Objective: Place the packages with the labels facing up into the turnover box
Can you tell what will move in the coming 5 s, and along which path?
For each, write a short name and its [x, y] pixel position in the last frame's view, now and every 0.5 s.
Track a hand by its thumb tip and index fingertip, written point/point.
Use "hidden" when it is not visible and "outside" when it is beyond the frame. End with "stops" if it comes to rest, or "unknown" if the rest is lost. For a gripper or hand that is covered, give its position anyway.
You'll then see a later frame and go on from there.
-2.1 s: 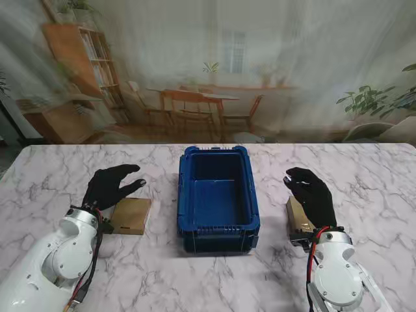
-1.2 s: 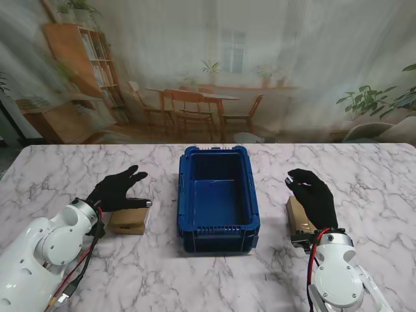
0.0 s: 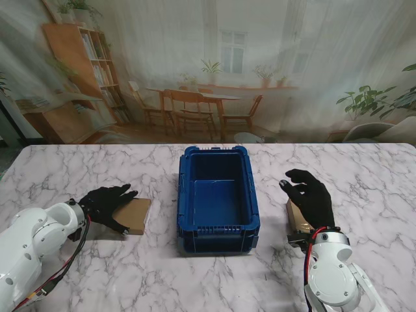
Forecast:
flat square cardboard package: [130, 216] [130, 216] [129, 214] [129, 213] [126, 213] [130, 198] [144, 172] [176, 159] [205, 166] [220, 169] [221, 167]
left hand: [127, 231]/[138, 192] [125, 233]/[135, 190] [122, 234]/[133, 190] [120, 233]/[132, 190] [118, 234]/[129, 191] [122, 220]/[133, 175] [133, 195]/[148, 147] [161, 183]/[182, 130] [187, 190]/[211, 135] [202, 192]/[227, 138] [205, 190]/[227, 138]
right hand: [280, 183]/[285, 174] [276, 187]/[284, 174] [274, 190]/[284, 175] [274, 190]/[283, 175] [274, 189]/[283, 175] [275, 188]/[284, 174] [274, 189]/[282, 173] [264, 195]/[273, 170] [249, 191]/[261, 142] [238, 189]/[247, 142] [237, 187]/[245, 140]

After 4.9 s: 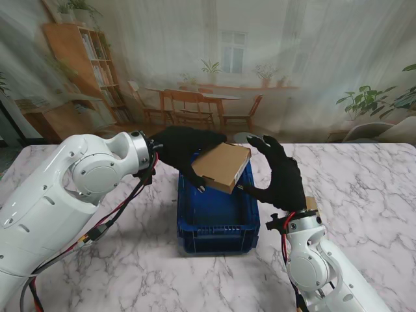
flat square cardboard package: [220, 167] [225, 168] [231, 173] [237, 174] [242, 164] [240, 158] [231, 166] [228, 164] [230, 161] [231, 158] [231, 157]
left hand: [203, 190]/[226, 138] [209, 190]/[233, 140] [214, 189]/[234, 143] [216, 161]/[226, 131] [209, 169]/[220, 132] [208, 186]/[227, 138] [205, 184]/[230, 132] [213, 180]/[228, 128] [219, 178]/[222, 128] [225, 178]/[223, 129] [225, 177]/[222, 128]
right hand: [237, 186]/[248, 138] [237, 193]/[234, 153] [238, 192]/[234, 162] [233, 185]/[242, 160] [239, 168]/[252, 146] [235, 159]/[251, 139] [226, 164]/[240, 144] [224, 162]/[237, 142] [224, 158]/[240, 139] [223, 155]/[240, 137] [223, 153]/[240, 136]

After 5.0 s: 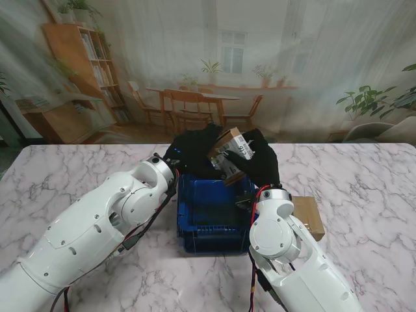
flat square cardboard package: [231, 157] [227, 157] [225, 157] [224, 160] [223, 166] [229, 165] [232, 156] [231, 156] [229, 157] [228, 160] [227, 161]
left hand: [225, 177]/[222, 128] [219, 172]/[221, 133] [216, 170]/[218, 137] [213, 169]/[213, 140] [212, 172]/[216, 143] [214, 158]/[217, 121] [216, 184]/[223, 127] [217, 186]/[224, 127] [218, 183]/[226, 126] [217, 185]/[227, 127] [214, 185]/[229, 126]
right hand: [223, 153]/[240, 136] [221, 156]/[238, 136] [220, 158]/[237, 137] [219, 162]/[235, 140] [220, 170]/[237, 146] [225, 165]/[247, 146] [227, 154]/[252, 137] [225, 154]/[251, 138] [224, 154]/[250, 139] [222, 157]/[248, 142] [222, 156]/[248, 142]

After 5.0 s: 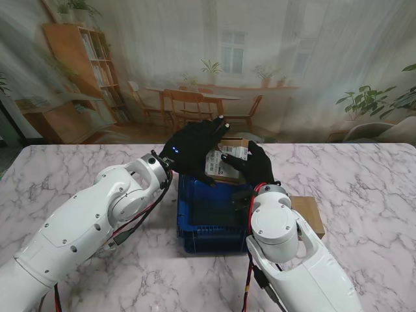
flat square cardboard package: [227, 161] [226, 160] [226, 162] [226, 163] [226, 162] [223, 157] [222, 158] [224, 160] [226, 164] [220, 168] [216, 169]
left hand: [214, 185]/[229, 126] [214, 185]/[229, 126] [212, 185]/[231, 129] [217, 190]/[236, 130] [218, 189]/[237, 131] [217, 183]/[233, 127] [217, 184]/[233, 130] [220, 184]/[233, 134] [225, 187]/[236, 142] [219, 189]/[229, 144] [216, 190]/[226, 146]
right hand: [222, 156]/[248, 142] [222, 155]/[248, 142] [220, 157]/[248, 144] [219, 158]/[246, 146] [218, 157]/[246, 146] [216, 151]/[244, 144] [232, 145]/[249, 134] [263, 155]/[280, 139] [275, 166]/[292, 150] [278, 170]/[295, 155] [278, 170]/[295, 156]

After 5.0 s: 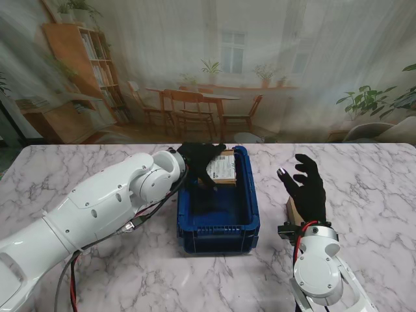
flat square cardboard package: [216, 169] [209, 189] [218, 197] stops
left hand: [216, 190]/[226, 146] [220, 185]/[222, 155] [220, 183]/[224, 151] [212, 167]/[215, 135] [188, 160]/[187, 134] [157, 177]/[150, 158] [151, 184]/[142, 166] stops
right hand: [278, 170]/[295, 156] [278, 170]/[295, 156] [278, 170]/[296, 156] [278, 170]/[295, 156] [277, 170]/[292, 157] [275, 171]/[290, 158] [277, 183]/[296, 162] [284, 214]/[313, 188] [282, 222]/[311, 198] [288, 227]/[311, 201] [292, 223]/[312, 199]

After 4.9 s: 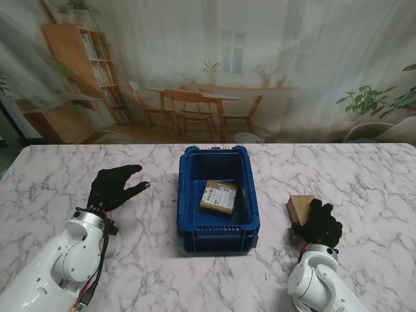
oblong taped cardboard package: [306, 216] [304, 201] [292, 179] [253, 168] [228, 166] [222, 168] [219, 170] [221, 171] [221, 172] [221, 168] [220, 164]
left hand: [150, 185]/[142, 168] [151, 185]/[143, 168] [157, 183]/[153, 164] [175, 170]/[182, 135] [192, 181]/[206, 128] [201, 179]/[220, 136] [206, 178]/[226, 145] [207, 176]/[225, 153] [207, 176]/[223, 153] [209, 174]/[221, 149] [208, 172]/[217, 145]
right hand: [292, 226]/[312, 201] [290, 209]/[311, 189] [281, 191]/[298, 164] [246, 180]/[258, 152] [224, 177]/[233, 149] [217, 179]/[225, 151] [214, 179]/[221, 153] [216, 177]/[223, 154] [215, 177]/[222, 154] [220, 167]/[227, 148] [231, 176]/[242, 140]

